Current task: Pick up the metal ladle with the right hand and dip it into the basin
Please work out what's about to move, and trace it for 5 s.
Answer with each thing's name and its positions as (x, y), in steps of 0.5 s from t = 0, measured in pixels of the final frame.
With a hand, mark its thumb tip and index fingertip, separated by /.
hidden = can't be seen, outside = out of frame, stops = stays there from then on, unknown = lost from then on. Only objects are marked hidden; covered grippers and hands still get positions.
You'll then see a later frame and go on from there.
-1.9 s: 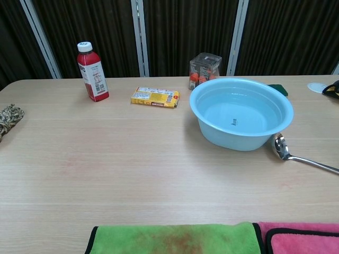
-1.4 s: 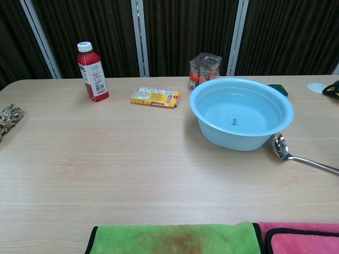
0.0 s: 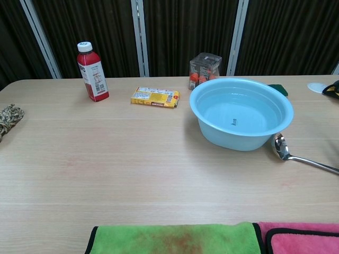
metal ladle: (307, 160) (307, 160) (307, 160) (307, 160) (308, 162) (309, 165) (316, 168) (329, 173) (334, 173) (338, 173) (338, 169)
right robot hand: outside outside (336, 179)/(332, 159) (332, 177)/(327, 161) (331, 174)/(326, 164) (331, 173)/(327, 166) (335, 174)/(331, 167) (338, 171)/(338, 165) outside outside outside

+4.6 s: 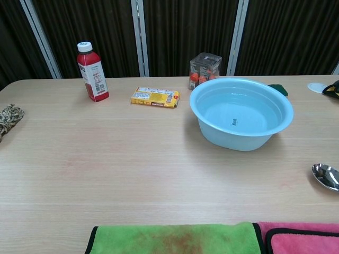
metal ladle: (338, 173) (338, 168) (338, 161) (338, 121) (325, 96) (300, 97) (286, 101) (277, 108) (261, 116) (256, 116) (260, 106)
right robot hand: outside outside outside outside outside (338, 78)/(338, 71) (327, 81)/(324, 76) (311, 90)/(308, 85) (294, 107)/(291, 102) (286, 109)/(283, 105) (293, 95)/(290, 91)

